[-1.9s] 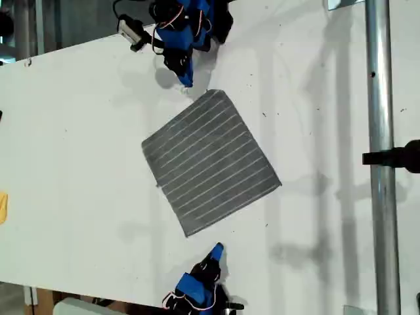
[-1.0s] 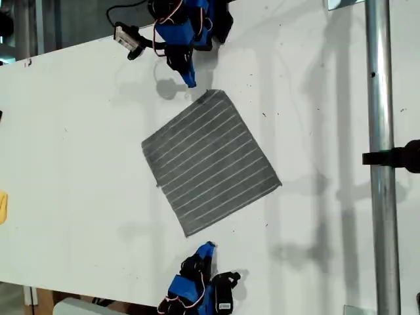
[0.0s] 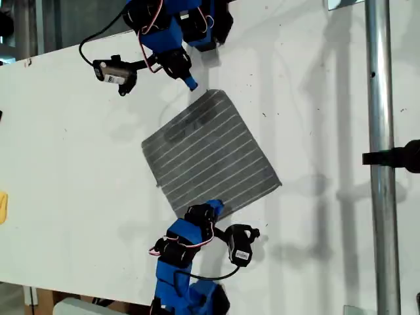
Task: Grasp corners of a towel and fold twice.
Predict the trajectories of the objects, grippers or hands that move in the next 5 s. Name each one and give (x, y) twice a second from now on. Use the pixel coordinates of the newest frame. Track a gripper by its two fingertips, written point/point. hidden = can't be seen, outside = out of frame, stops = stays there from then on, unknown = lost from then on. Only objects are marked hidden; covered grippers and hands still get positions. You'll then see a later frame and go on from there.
robot's left gripper: (220, 201)/(220, 201) (228, 193)/(228, 193) (234, 197)/(234, 197) (238, 199)/(238, 199) (239, 198)/(239, 198) (240, 197)/(240, 197) (240, 197)/(240, 197) (241, 199)/(241, 199) (247, 198)/(249, 194) (252, 191)/(263, 179) (263, 184)/(272, 173)
robot's right gripper: (192, 88)/(192, 88) (197, 83)/(187, 69) (211, 89)/(198, 75) (210, 96)/(200, 82) (209, 97)/(208, 95) (205, 91)/(197, 78) (212, 91)/(203, 79) (213, 96)/(213, 96) stops

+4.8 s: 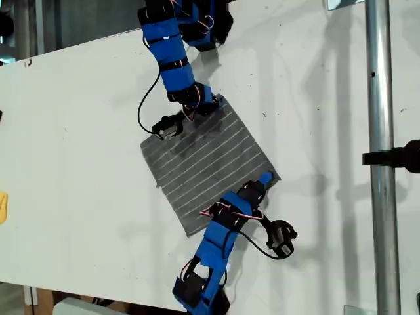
gray striped towel: (208, 163) (207, 163) (207, 163) (200, 165) (199, 175) (206, 172) (206, 172) (206, 172) (204, 173) (200, 179) (221, 184)
robot's left gripper: (260, 186)/(270, 175) (265, 186)/(272, 174) (260, 199)/(261, 197) (255, 206)/(255, 206) (250, 216)/(251, 216) (243, 226)/(248, 212) (253, 210)/(260, 196) (259, 200)/(264, 188) (256, 207)/(256, 206) (253, 220)/(254, 219) (265, 230)/(265, 229)
robot's right gripper: (213, 97)/(213, 96) (213, 97)/(213, 96) (213, 96)/(213, 96) (213, 96)/(213, 96) (214, 107)/(214, 107) (214, 106)/(214, 106) (214, 106)/(214, 106) (214, 107)/(214, 107) (214, 107)/(214, 107) (222, 115)/(222, 115) (246, 120)/(246, 120)

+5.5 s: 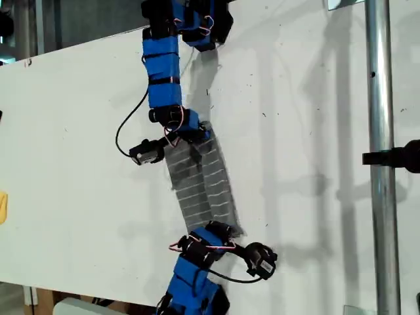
gray striped towel: (203, 184) (186, 183) (190, 185) (191, 188) (191, 184) (192, 179) (192, 179) (192, 179) (192, 181) (195, 176) (199, 165)
robot's left gripper: (229, 234)/(229, 234) (200, 243)/(200, 243) (208, 239)/(208, 239) (212, 240)/(212, 240) (211, 248)/(210, 238) (218, 260)/(216, 251) (230, 256)/(230, 256) (231, 252)/(231, 252) stops
robot's right gripper: (202, 132)/(202, 132) (156, 140)/(156, 140) (178, 138)/(178, 138) (184, 138)/(184, 137) (178, 124)/(174, 116) (167, 99)/(164, 83) (178, 82)/(181, 65) (171, 94)/(172, 72) (177, 124)/(177, 104) (181, 143)/(181, 134) (190, 121)/(190, 119)

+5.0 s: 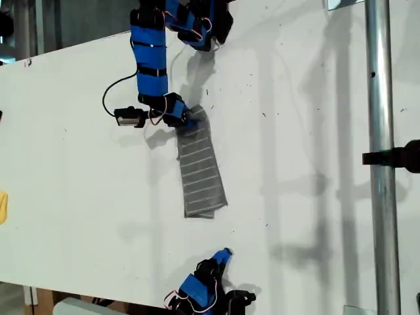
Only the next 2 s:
gray striped towel: (199, 165) (200, 156) (200, 148) (200, 144) (200, 144)
robot's right gripper: (190, 121)/(190, 119) (178, 92)/(178, 90) (193, 146)/(192, 141) (150, 155)/(151, 151) (174, 97)/(174, 96)

